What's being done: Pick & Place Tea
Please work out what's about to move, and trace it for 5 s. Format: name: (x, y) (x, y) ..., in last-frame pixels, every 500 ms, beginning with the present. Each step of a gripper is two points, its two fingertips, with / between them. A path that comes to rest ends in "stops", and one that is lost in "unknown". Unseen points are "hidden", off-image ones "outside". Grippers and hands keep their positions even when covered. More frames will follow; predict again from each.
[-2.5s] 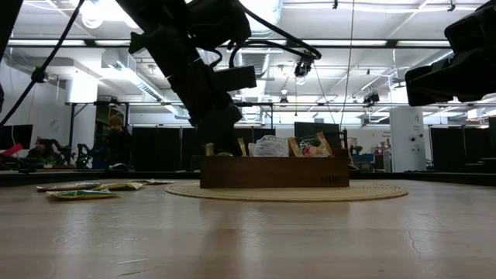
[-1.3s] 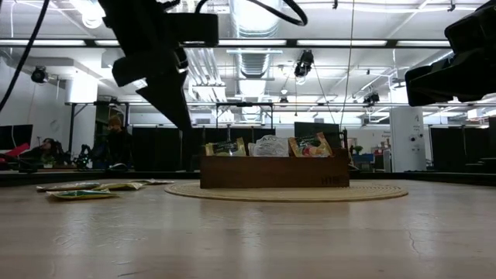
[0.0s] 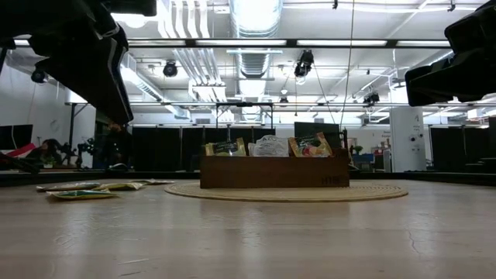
yellow and green tea packet: (82, 195) (82, 195) (82, 195) (88, 193) (86, 196) (107, 185) (128, 175) (172, 150) (232, 117) (232, 132) (232, 132)
robot's left gripper: (132, 113)/(130, 115) (88, 156)/(85, 162) (86, 178)/(84, 185) (89, 181)/(87, 187) (98, 174)/(96, 178) (98, 201)/(97, 205) (110, 191)/(110, 192) (205, 103)/(205, 103) (239, 114)/(239, 115) (237, 130)/(238, 130) (237, 130)/(237, 130)

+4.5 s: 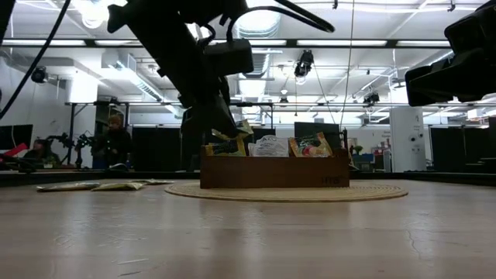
yellow and green tea packet: (232, 132) (232, 132) (227, 140) (225, 146) (225, 150) (226, 153) (226, 150) (226, 153) (225, 157) (229, 158) (231, 158)
robot's left gripper: (237, 130)/(238, 130) (237, 130)/(237, 130) (228, 137)/(228, 138) (233, 149)/(233, 151) (233, 144)/(233, 148) (234, 146)/(235, 155) (231, 128)/(232, 137) (233, 123)/(235, 131) (229, 142)/(231, 149) (233, 151)/(234, 159) (246, 126)/(248, 133)

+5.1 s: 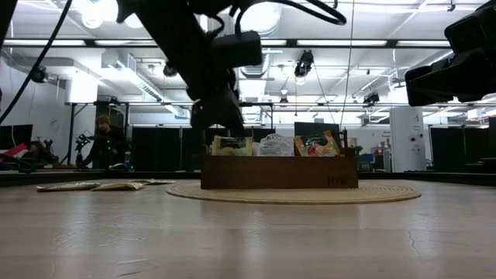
yellow and green tea packet: (119, 187) (119, 187) (119, 187) (119, 187) (119, 187) (119, 187) (119, 187) (121, 186) (139, 174) (169, 144) (204, 108)
robot's left gripper: (243, 120)/(244, 127) (201, 121)/(199, 129) (162, 120)/(161, 126) (136, 141)/(133, 146) (126, 167)/(123, 170) (132, 171)/(130, 174) (127, 178)/(126, 179) (129, 180)/(129, 180) (140, 170)/(140, 170) (177, 130)/(177, 130) (210, 95)/(210, 95)

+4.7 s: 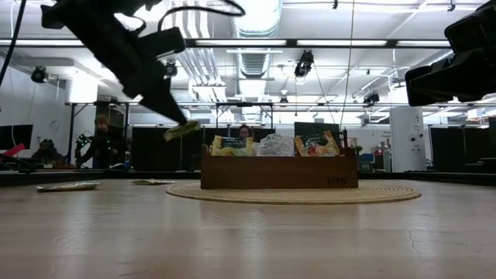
yellow and green tea packet: (182, 130) (219, 94) (241, 48) (245, 66) (250, 78) (253, 69) (260, 32) (263, 11) (265, 2) hidden hidden
robot's left gripper: (189, 118)/(189, 118) (222, 78)/(222, 78) (238, 29)/(238, 29) (244, 48)/(244, 48) (248, 58)/(248, 58) (250, 41)/(250, 41) (254, 2)/(254, 1) outside outside outside outside
robot's right gripper: (413, 86)/(413, 87) (413, 86)/(413, 87) (413, 87)/(413, 87) (413, 86)/(413, 87) (413, 86)/(413, 86) (413, 86)/(413, 87) (413, 87)/(413, 87) (408, 62)/(408, 62) outside (385, 6)/(372, 21) outside/(323, 21)

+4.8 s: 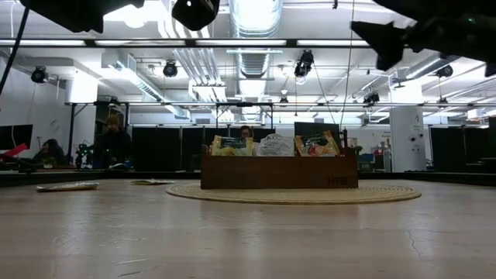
robot's left gripper: outside outside outside outside outside outside outside outside outside outside (197, 8)/(207, 5)
robot's right gripper: (368, 0)/(350, 27) outside outside outside outside outside outside outside outside outside (259, 79)/(259, 79)

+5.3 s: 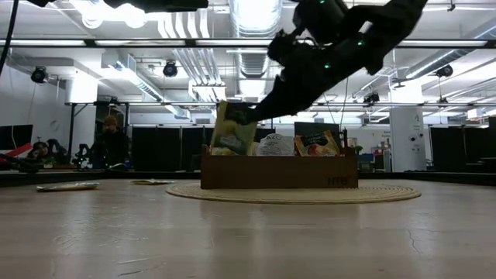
yellow and green tea packet: (234, 129) (233, 137) (226, 142) (231, 134) (235, 130) (237, 131) (238, 132) (233, 140) (232, 143) stops
robot's right gripper: (248, 121)/(248, 121) (247, 131)/(247, 131) (242, 154)/(242, 154) (247, 136)/(247, 136) (253, 128)/(253, 128) (258, 131)/(258, 131) (260, 133)/(260, 133) (256, 131)/(255, 131) (249, 129)/(249, 128) (237, 123)/(237, 123) (236, 125)/(236, 124)

